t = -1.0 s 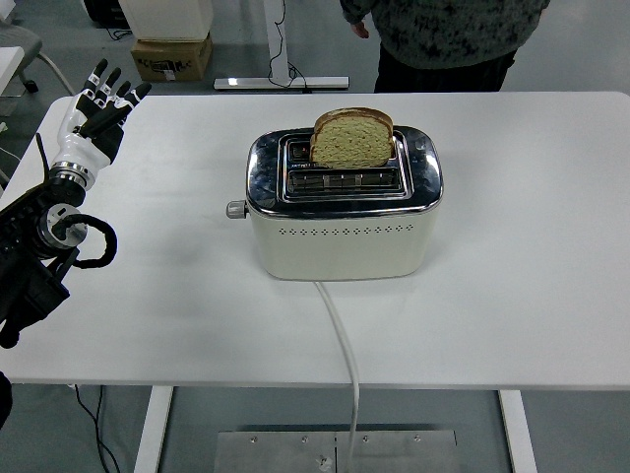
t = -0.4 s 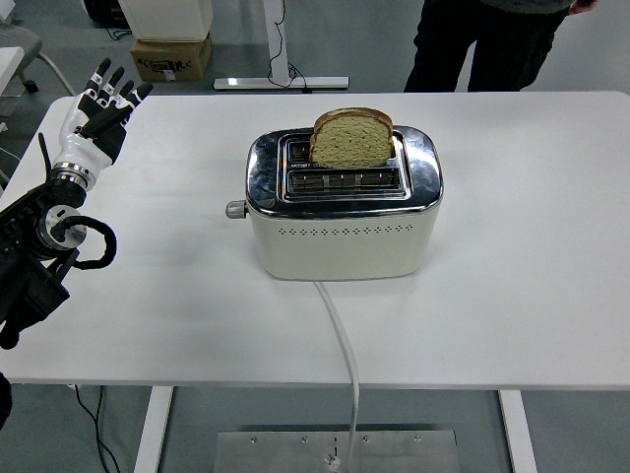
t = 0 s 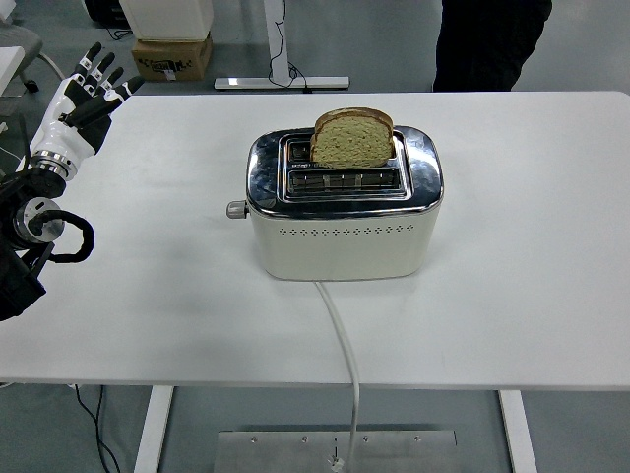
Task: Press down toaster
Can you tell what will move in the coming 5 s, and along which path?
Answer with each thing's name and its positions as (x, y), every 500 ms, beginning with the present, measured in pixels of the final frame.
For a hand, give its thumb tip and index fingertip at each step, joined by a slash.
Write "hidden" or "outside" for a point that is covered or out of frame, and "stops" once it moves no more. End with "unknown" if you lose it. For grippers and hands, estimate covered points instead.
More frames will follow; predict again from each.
black and white robot hand: (143, 79)/(122, 68) (157, 87)/(140, 82) (159, 132)/(139, 110) (156, 163)/(141, 120) (140, 186)/(135, 126) (137, 220)/(144, 148) (147, 251)/(164, 171) (149, 275)/(187, 192) (168, 274)/(207, 191) (178, 275)/(219, 193) (185, 279)/(229, 199)

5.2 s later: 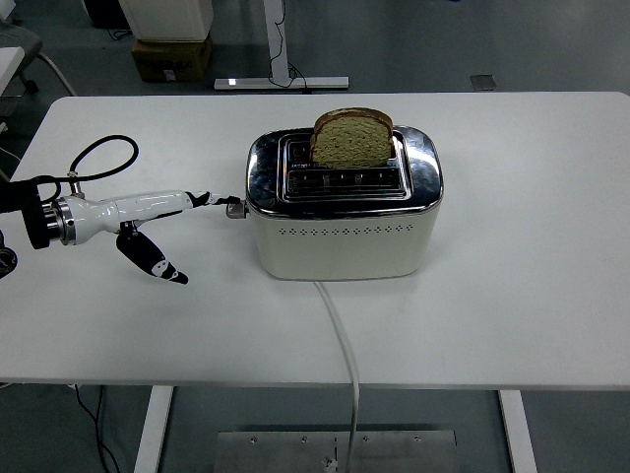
silver toaster lever: (236, 210) (240, 219) (241, 232) (243, 245) (240, 250) (243, 246) (238, 227) stops
slice of bread: (351, 143) (354, 151) (351, 163) (349, 169) (342, 170) (348, 172) (348, 150) (348, 145) stops
black and white robot hand: (187, 281)/(232, 202) (193, 289)/(241, 210) (192, 302)/(242, 225) (190, 317)/(242, 239) (186, 324)/(238, 245) (187, 319)/(236, 241) (173, 317)/(217, 241) (165, 251)/(182, 199) (160, 169)/(145, 148) (167, 150)/(148, 136) (174, 125)/(156, 119)

